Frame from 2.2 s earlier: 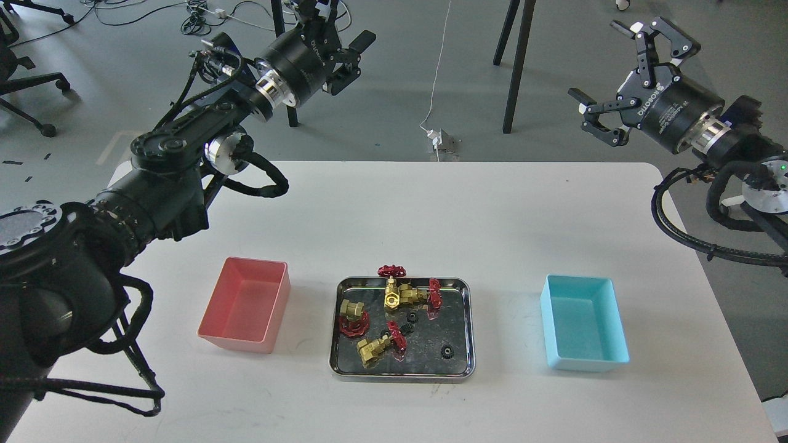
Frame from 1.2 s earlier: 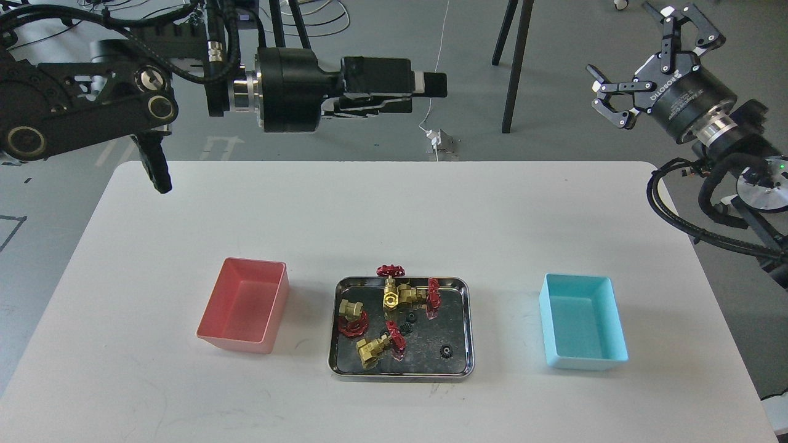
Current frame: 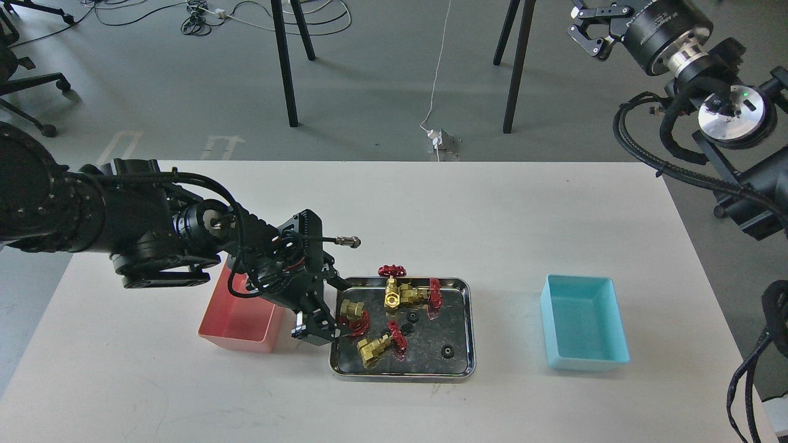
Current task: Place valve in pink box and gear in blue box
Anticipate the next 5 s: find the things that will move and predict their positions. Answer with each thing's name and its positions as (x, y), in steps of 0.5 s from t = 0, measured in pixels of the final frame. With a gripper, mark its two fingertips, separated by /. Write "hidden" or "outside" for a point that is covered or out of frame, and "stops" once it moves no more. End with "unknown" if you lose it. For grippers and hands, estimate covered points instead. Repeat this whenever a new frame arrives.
brass valve with red handwheel: (353, 317) (354, 317) (357, 315) (324, 247) (270, 265) (254, 289) (247, 297) (241, 301) (247, 298) (260, 293) (260, 293)
robot's left gripper: (339, 335)/(338, 294) (354, 328)/(352, 301) (358, 310)/(358, 307) (322, 243)/(321, 240) (239, 284)/(238, 281) (243, 307)/(239, 294) (257, 293)/(239, 258) (236, 301)/(234, 299) (246, 305)/(238, 287) (262, 279)/(241, 248) (261, 23)/(247, 51)
robot's right gripper: outside outside/(576, 7) outside/(577, 20) outside outside outside outside outside (484, 21)/(486, 79) (402, 275)/(441, 251) (428, 360)/(447, 315)

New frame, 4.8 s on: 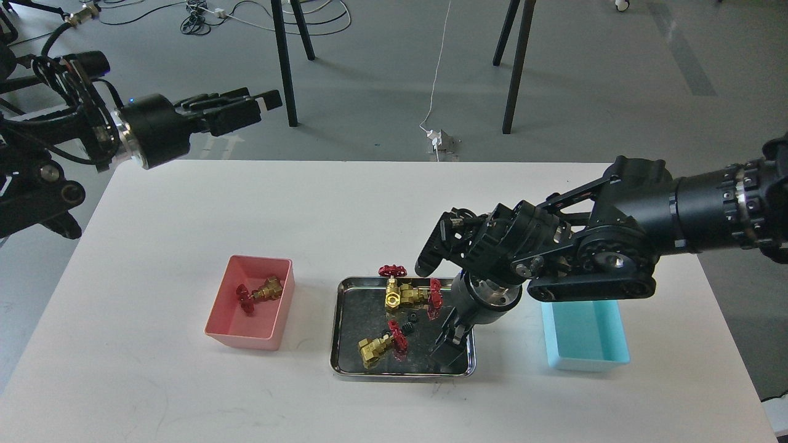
small black gear: (447, 352) (447, 352) hidden hidden hidden hidden hidden (473, 302) (594, 298) (583, 300) (587, 303)
robot's left gripper: (272, 117)/(242, 114) outside/(273, 33) (279, 21)/(284, 67) (282, 45)/(287, 89) (290, 51)/(294, 95) (292, 58)/(296, 101) (292, 64)/(296, 107) (300, 68)/(304, 110) (329, 78)/(332, 121) (330, 76)/(334, 119) outside
robot's right gripper: (435, 345)/(458, 300) (448, 332)/(461, 304) (444, 354)/(457, 328) (441, 356)/(455, 331) (434, 359)/(448, 337) (434, 362)/(446, 344) (443, 359)/(445, 355) (436, 329)/(437, 328) (599, 308)/(609, 303) (569, 300)/(611, 283) outside/(548, 27)

